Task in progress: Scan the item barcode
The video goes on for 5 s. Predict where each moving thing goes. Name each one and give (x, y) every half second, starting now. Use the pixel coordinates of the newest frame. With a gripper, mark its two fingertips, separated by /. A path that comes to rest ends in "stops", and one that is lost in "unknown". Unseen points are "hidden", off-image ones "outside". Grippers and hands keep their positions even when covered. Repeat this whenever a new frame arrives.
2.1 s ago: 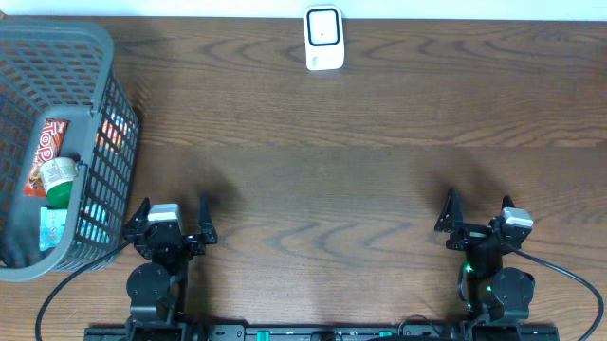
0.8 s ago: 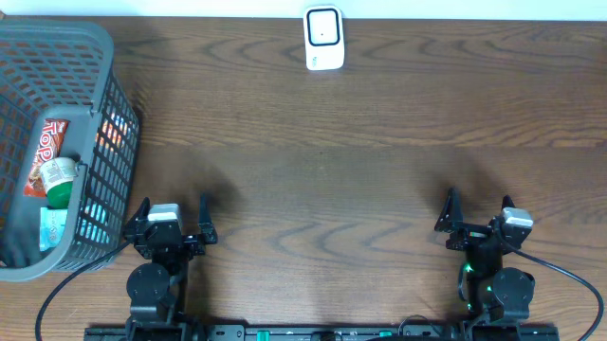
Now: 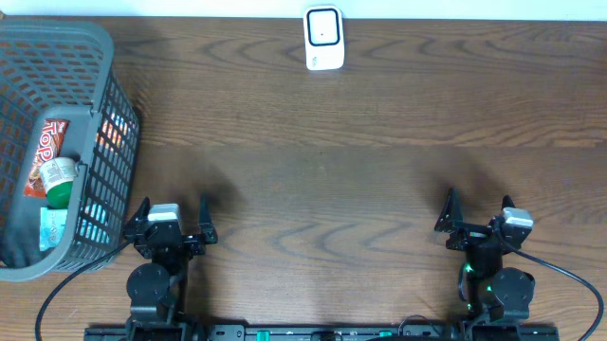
robot's left gripper: (150, 200)/(201, 196) (171, 195)/(220, 199) (175, 182)/(226, 189) (184, 183)/(234, 182) (40, 156)/(105, 118) outside/(13, 150) outside/(33, 151) (15, 189)/(64, 161) (25, 199)/(69, 171) (34, 193)/(77, 168) (53, 207)/(94, 182)

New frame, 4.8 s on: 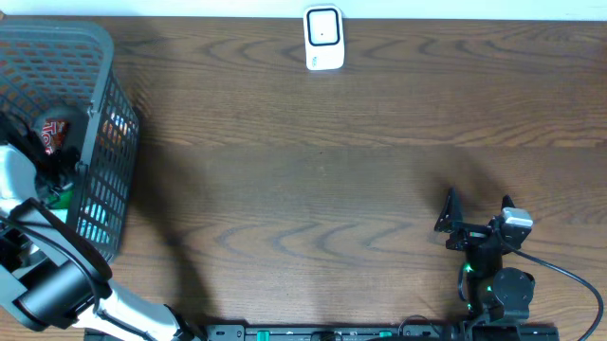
white jar with green lid: (60, 184) hidden hidden hidden hidden (211, 87) (255, 129) (281, 149) (321, 168) (334, 174) (335, 174)
robot's left gripper: (44, 201)/(86, 176) (61, 206)/(92, 186) (55, 199)/(83, 181) (14, 179)/(43, 153) (21, 138)/(54, 114) (190, 115)/(219, 107) (259, 157)/(284, 139) (281, 167)/(299, 142) (308, 177)/(326, 150) (314, 182)/(338, 146) (260, 93)/(294, 67)

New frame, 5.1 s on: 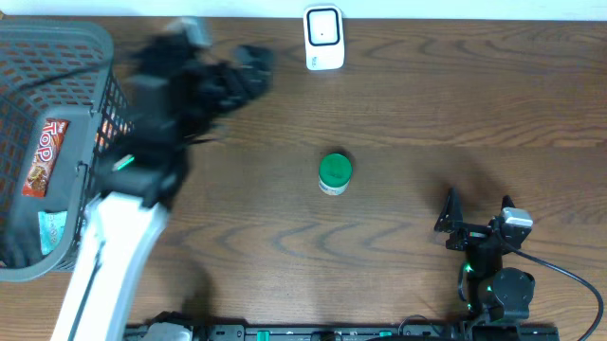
light teal packet: (72, 226) (72, 226) (72, 226) (72, 226) (72, 226) (72, 226) (72, 223) (64, 197) (66, 143) (189, 116) (278, 124)
robot's left gripper: (208, 69)/(251, 48) outside (33, 233)/(43, 183) (49, 233)/(56, 187) (49, 237)/(57, 192) (59, 240)/(61, 197) (67, 236)/(68, 213) (52, 214)/(52, 209) (6, 135)/(3, 126) (156, 85)/(158, 79) (303, 123)/(307, 122)

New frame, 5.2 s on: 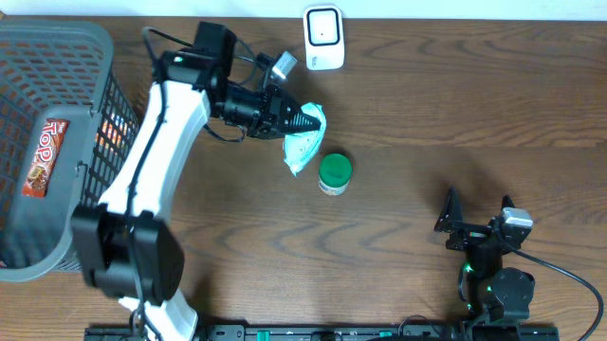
light teal packet: (304, 137) (301, 148) (298, 159) (299, 176) (302, 199) stops
robot's left gripper: (314, 129)/(317, 127) (316, 133)/(318, 132) (308, 144)/(311, 144) (304, 167)/(307, 167) (298, 179)/(306, 176) (266, 154)/(294, 145) (162, 103)/(215, 87) outside outside/(1, 122) (3, 142)/(57, 124) (14, 153)/(63, 136)

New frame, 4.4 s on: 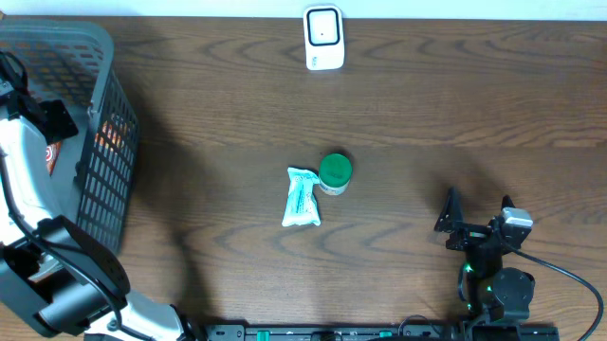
red candy bar: (46, 157) (46, 157) (47, 157) (51, 156) (44, 150) (17, 138) hidden (239, 63) (272, 83) (327, 118) (382, 152)
robot's left gripper: (2, 147)/(55, 128) (9, 150)/(59, 133) (28, 168)/(73, 150) (47, 164)/(59, 159) (51, 164)/(52, 163) (3, 132)/(5, 130) outside (147, 63)/(148, 62) (337, 113)/(339, 113) (388, 164)/(389, 164) (389, 170)/(390, 170)

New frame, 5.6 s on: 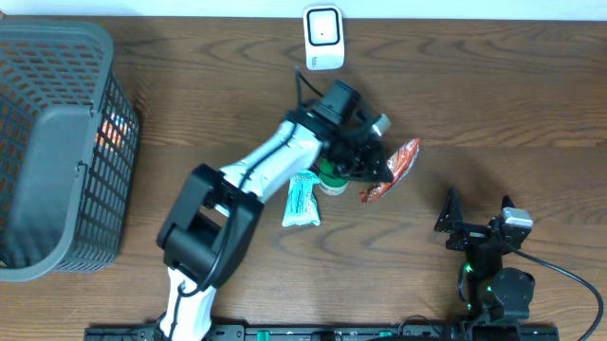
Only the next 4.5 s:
red candy bar: (394, 171) (396, 180) (398, 188) stops
robot's left gripper: (391, 180)/(392, 180) (380, 185)/(402, 192) (377, 131)/(420, 147) (244, 44)/(309, 55) outside/(16, 81) (12, 135)/(56, 98) (66, 145)/(103, 117) (83, 147)/(120, 127) (85, 133)/(126, 131) (92, 136)/(130, 140)

